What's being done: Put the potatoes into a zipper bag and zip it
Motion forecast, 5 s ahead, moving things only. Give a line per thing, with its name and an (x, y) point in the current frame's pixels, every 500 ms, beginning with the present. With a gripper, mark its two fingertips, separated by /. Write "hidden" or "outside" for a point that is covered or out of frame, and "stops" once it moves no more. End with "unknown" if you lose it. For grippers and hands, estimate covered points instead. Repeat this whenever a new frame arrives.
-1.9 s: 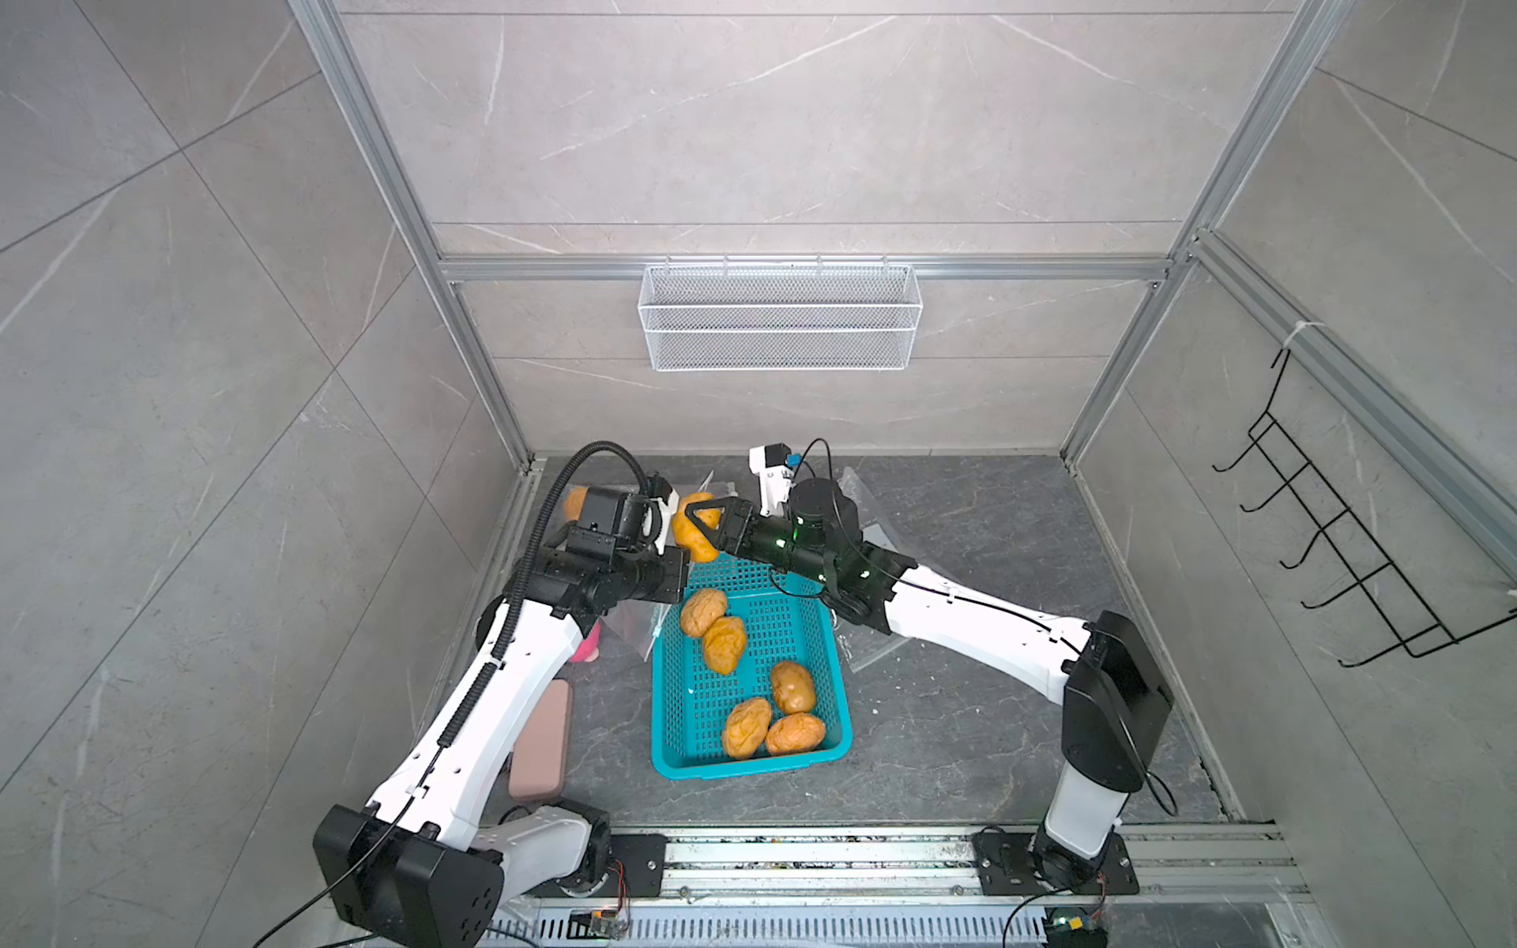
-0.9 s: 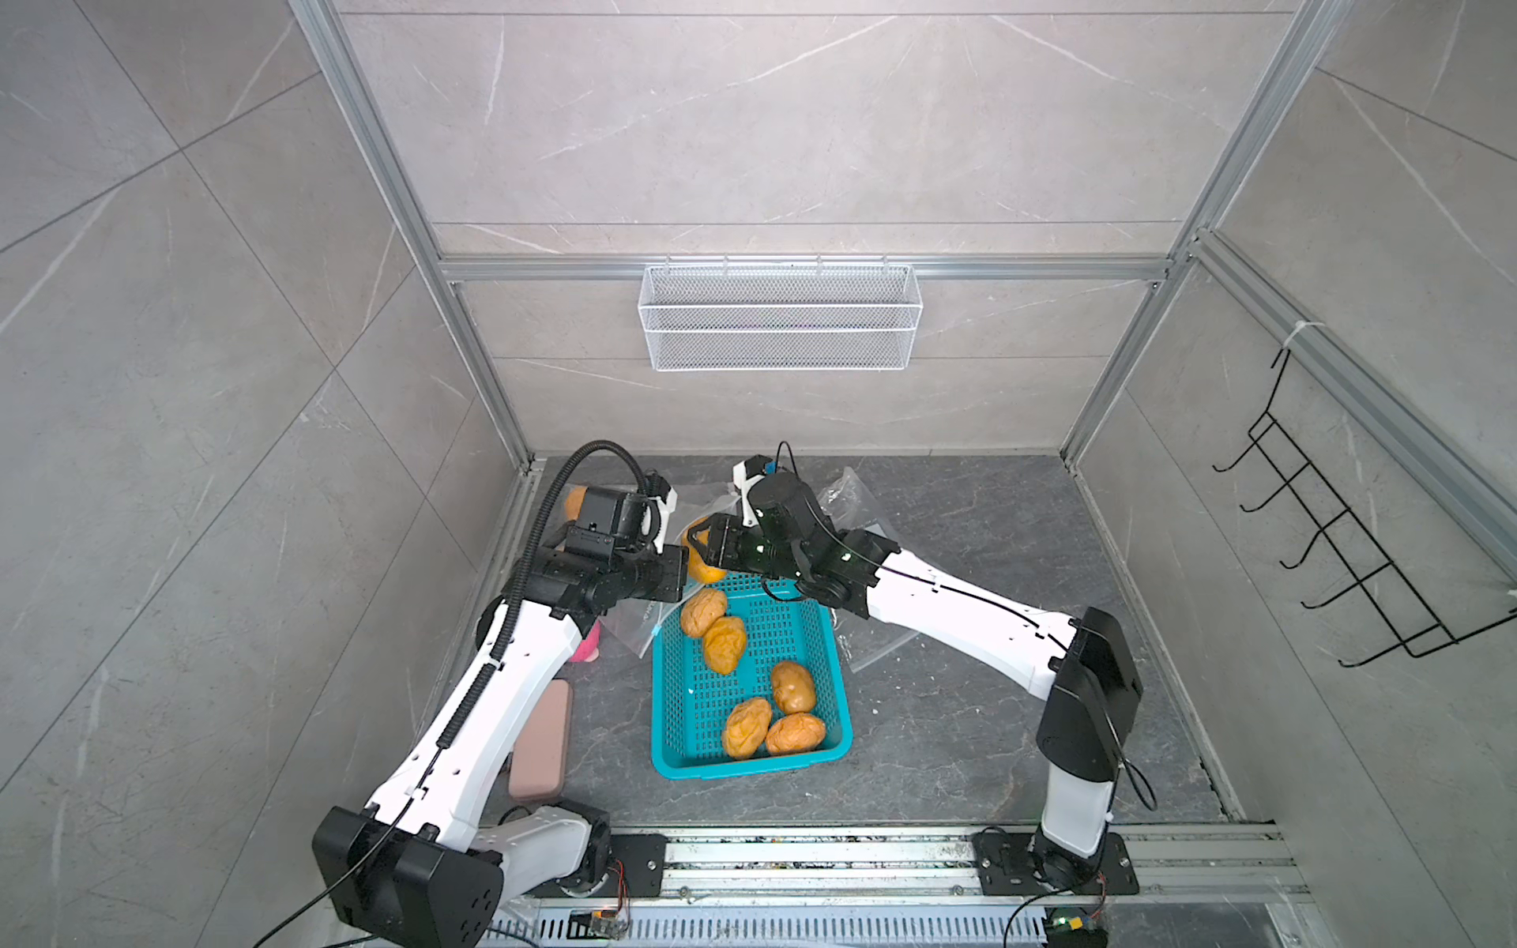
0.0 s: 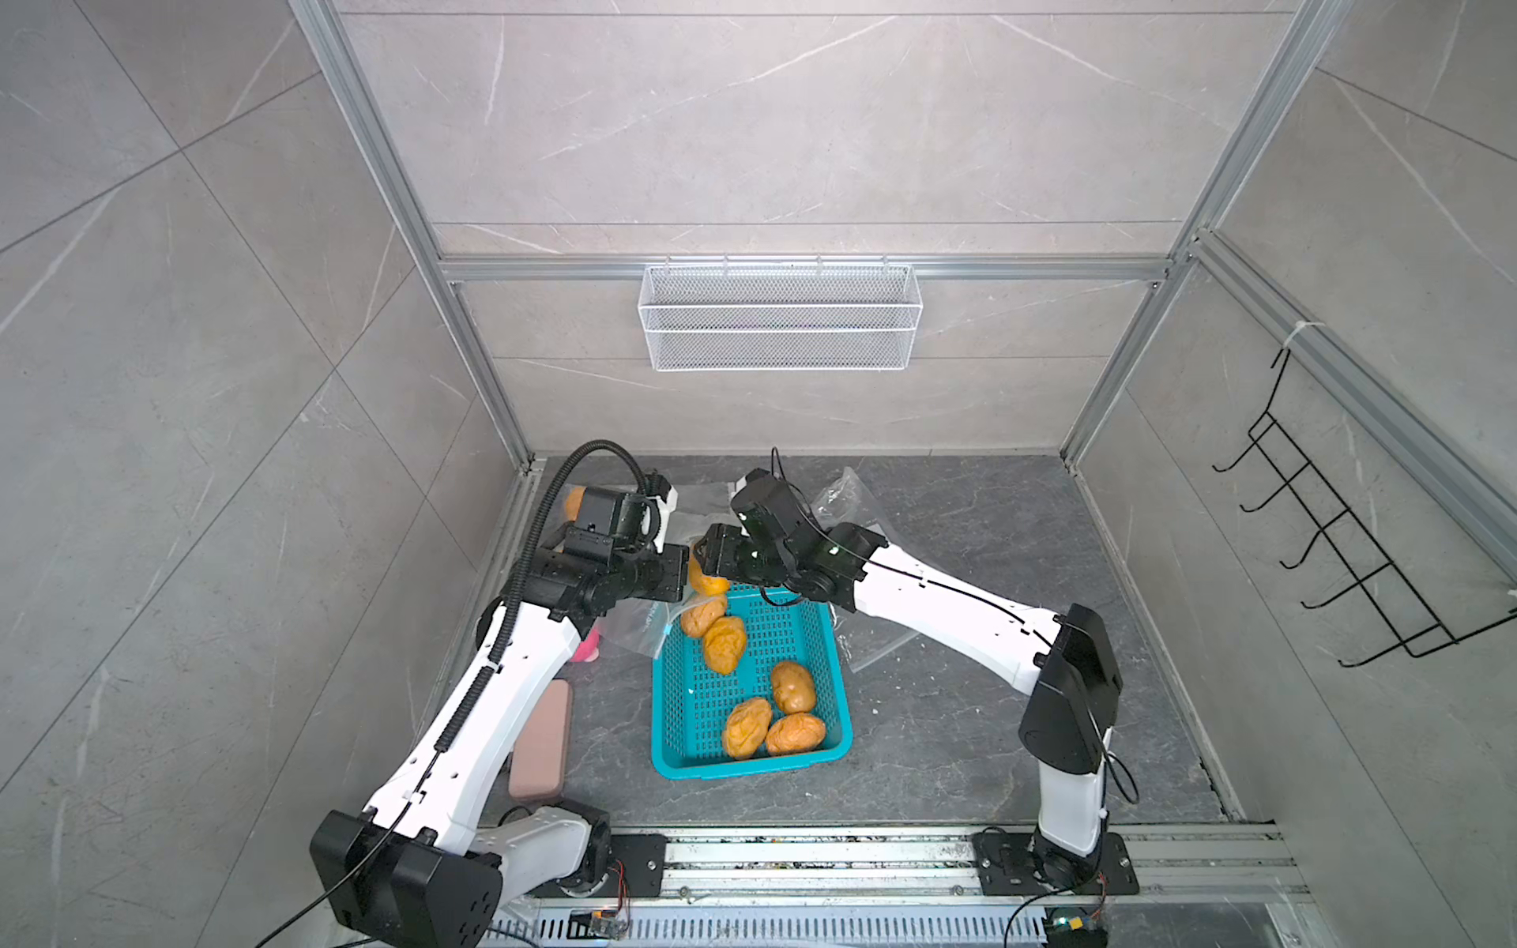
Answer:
yellow potato: (723, 645) (723, 645) (723, 645) (723, 645) (723, 645) (721, 645) (717, 643) (733, 627) (729, 587) (710, 567) (700, 573)
robot's right gripper: (696, 550)/(728, 556) (692, 551)/(717, 557) (681, 547)/(717, 550) (739, 567)/(775, 561) (720, 631)/(758, 635) (706, 640)/(742, 647) (702, 639)/(735, 644) (722, 634)/(751, 635) (753, 564)/(781, 561) (696, 572)/(724, 574) (687, 566)/(718, 571)

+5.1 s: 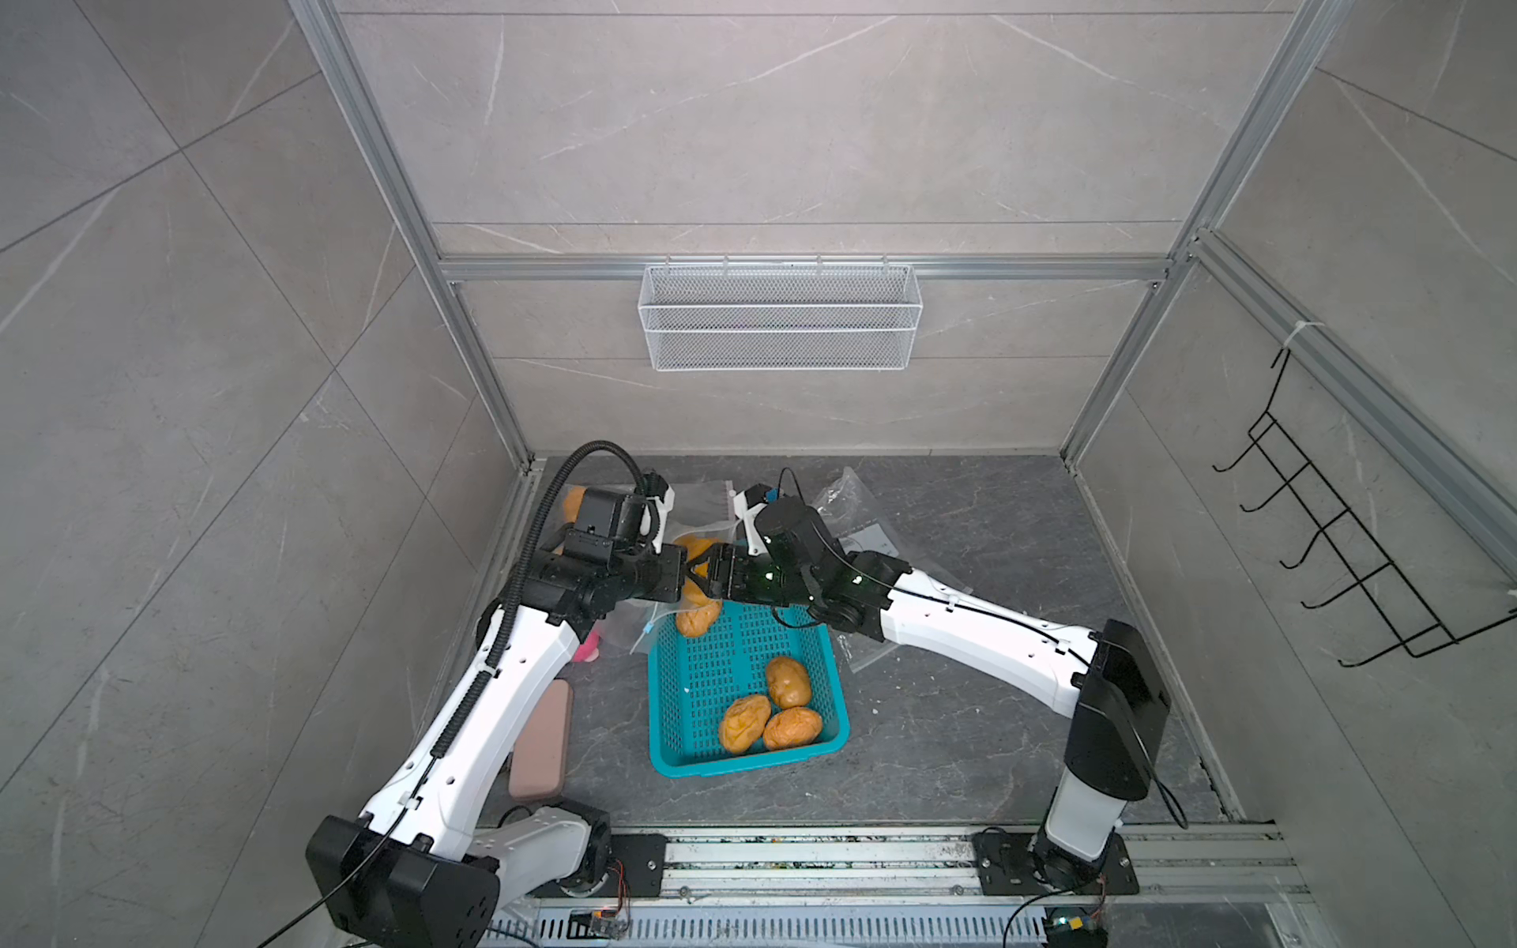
brown potato: (787, 683) (787, 683) (787, 683) (787, 683) (787, 683) (787, 684) (787, 685) (783, 682) (770, 649) (734, 599) (709, 581)
robot's right gripper: (687, 569)/(720, 574) (688, 576)/(725, 581) (691, 574)/(730, 578) (747, 586)/(787, 578) (761, 685)/(801, 671) (758, 678)/(798, 661) (762, 684)/(802, 664) (760, 684)/(794, 667) (748, 649)/(784, 635) (716, 593)/(751, 581) (686, 583)/(720, 573)

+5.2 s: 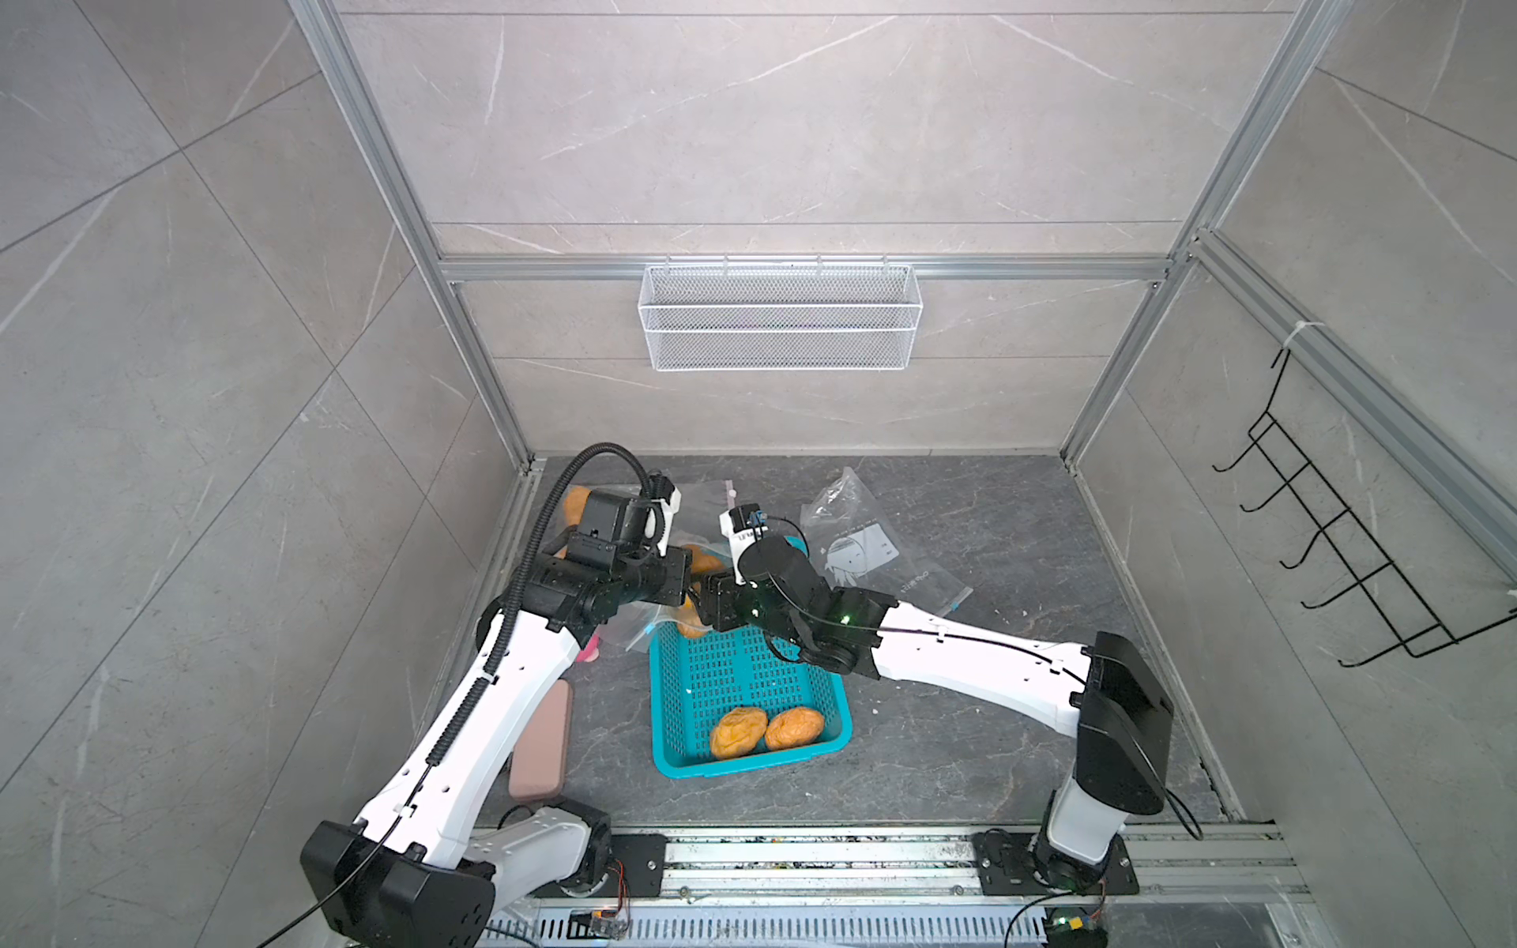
yellow potato: (685, 576) (686, 584) (688, 591) (691, 594) (686, 604) (675, 614) (682, 600) (706, 591) (789, 630) (773, 646) (756, 662)
yellow potato: (692, 588) (696, 594) (700, 600) (706, 604) (698, 614) (682, 626) (700, 611) (726, 596) (799, 623) (789, 636) (779, 649)
brown potato: (704, 578) (704, 581) (705, 583) (709, 584) (706, 589) (692, 596) (702, 588) (731, 576) (820, 609) (804, 623) (788, 637)
clear zipper bag: (673, 588) (674, 589) (676, 590) (678, 590) (674, 592) (668, 594) (676, 585) (693, 566) (777, 576) (760, 603) (742, 629)
robot's left gripper: (681, 567)/(683, 567) (680, 566)/(682, 567) (680, 566)/(682, 567) (679, 566)/(681, 566) (680, 566)/(682, 566) (680, 566)/(681, 566) (671, 554)/(673, 554) (706, 508)/(708, 508) (748, 502)/(750, 502) (720, 608)/(721, 608) (703, 625)/(704, 626)
robot's right gripper: (687, 581)/(721, 573) (684, 569)/(721, 565) (684, 574)/(727, 568) (709, 575)/(736, 568) (717, 606)/(727, 603) (684, 593)/(698, 589) (730, 589)/(755, 578) (750, 603)/(776, 590) (827, 592)/(855, 567) (808, 634)/(833, 597) (781, 607)/(795, 559)

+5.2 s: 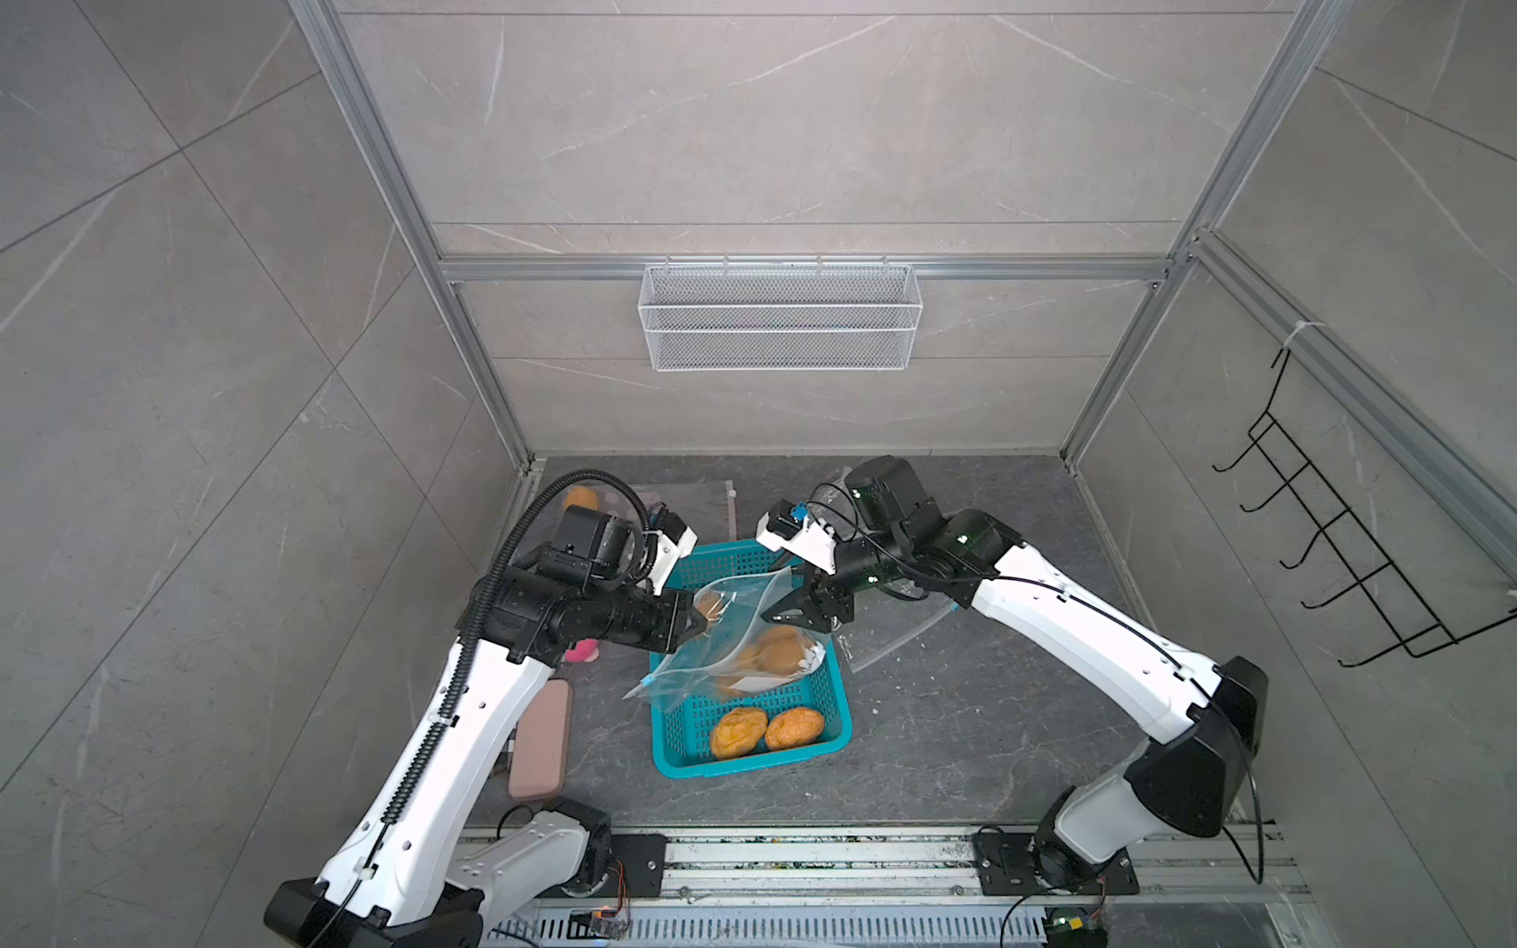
yellow potato: (749, 668) (748, 668) (742, 670) (740, 668) (740, 666) (738, 665) (735, 664) (721, 673) (700, 693) stops
yellow potato: (775, 654) (775, 656) (769, 656) (766, 652) (766, 652) (764, 650) (761, 650) (749, 659) (731, 673) stops
brown potato: (782, 642) (783, 642) (786, 641) (785, 638) (785, 638) (785, 636) (786, 636) (775, 638) (749, 638) stops
clear zipper bag: (735, 640) (743, 638) (753, 626) (756, 616) (760, 614) (762, 612) (762, 611) (751, 610) (730, 611) (731, 629) (732, 636)
robot's left gripper: (703, 625)/(705, 626) (698, 625)/(710, 627) (663, 608)/(707, 623) (659, 626)/(700, 641) (678, 625)/(692, 631) (687, 631)/(691, 633) (691, 631)/(693, 632) (676, 592)/(678, 593) (694, 599)/(696, 600) (707, 611)/(708, 612) (707, 612)/(708, 613)
robot's right gripper: (764, 617)/(770, 574) (763, 610)/(763, 609) (814, 576)/(814, 576) (821, 573)/(821, 572) (822, 574)/(822, 573) (824, 571)/(824, 570) (823, 573)/(823, 571) (828, 545)/(834, 502) (774, 550)/(768, 504) (727, 595)/(710, 551) (706, 609)/(692, 583)

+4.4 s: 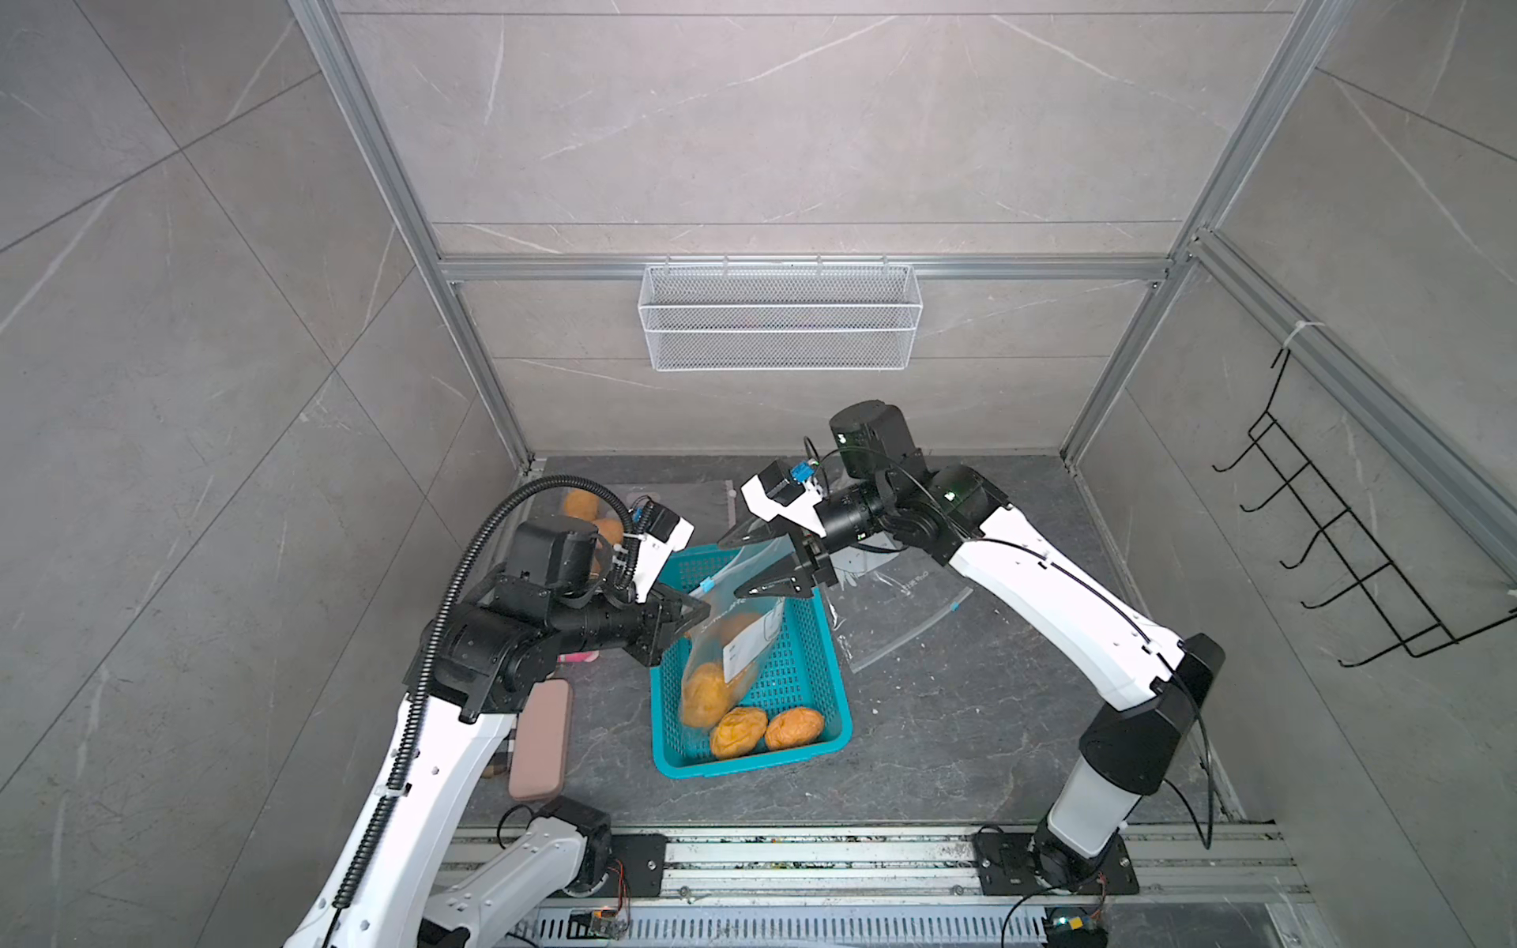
brown potato: (742, 630) (745, 631) (748, 632) (749, 633) (749, 633) (730, 630) (744, 637) (759, 641) (788, 633) (782, 646) (780, 652)
clear zipper bag: (730, 628) (732, 635) (734, 642) (734, 645) (732, 645) (709, 614) (722, 608) (737, 602) (756, 603) (754, 629) (752, 644)
robot's left gripper: (706, 610)/(708, 611) (707, 612)/(708, 613) (707, 615)/(709, 616) (706, 616)/(707, 617) (691, 609)/(693, 610) (684, 599)/(686, 600) (706, 606)/(707, 607) (686, 575)/(688, 576) (731, 578)/(732, 581) (715, 642)/(716, 644) (721, 635)/(721, 637)
robot's right gripper: (735, 594)/(719, 549) (704, 600)/(690, 570) (708, 611)/(699, 594) (706, 604)/(702, 597) (721, 598)/(716, 588) (731, 600)/(720, 570) (702, 586)/(690, 555) (778, 589)/(766, 549) (799, 593)/(792, 551) (802, 612)/(792, 568) (765, 624)/(754, 582)

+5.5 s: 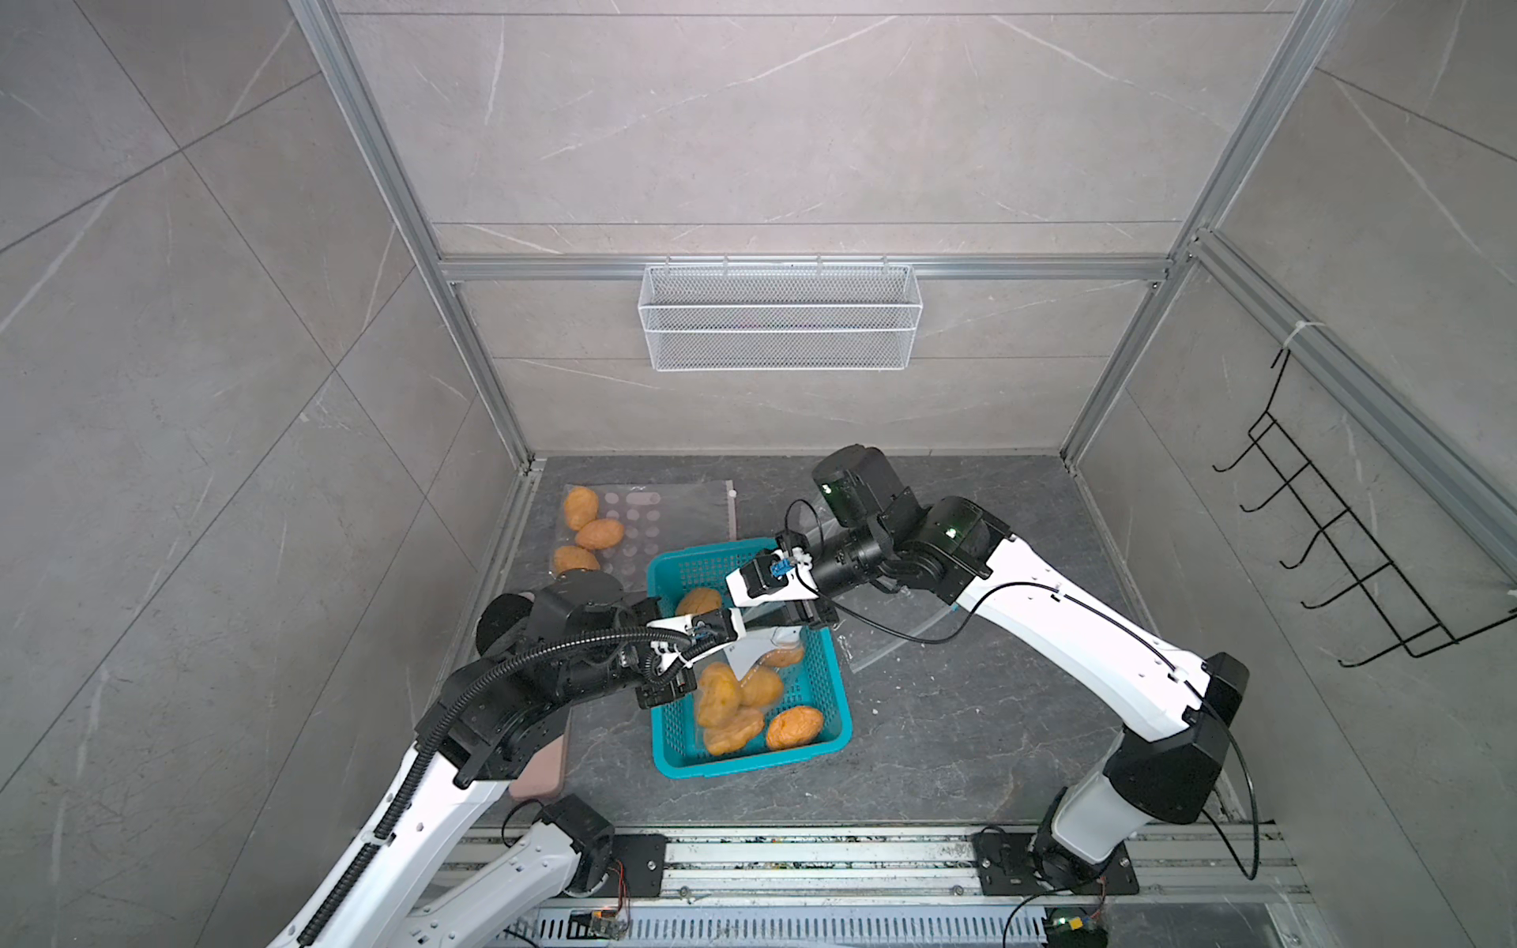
robot's right gripper: (738, 629)/(727, 597) (737, 634)/(729, 615) (733, 633)/(726, 616) (734, 639)/(725, 616) (734, 642)/(722, 615) (729, 646)/(716, 616) (728, 658)/(716, 630) (728, 661)/(716, 635) (735, 668)/(723, 643) stops

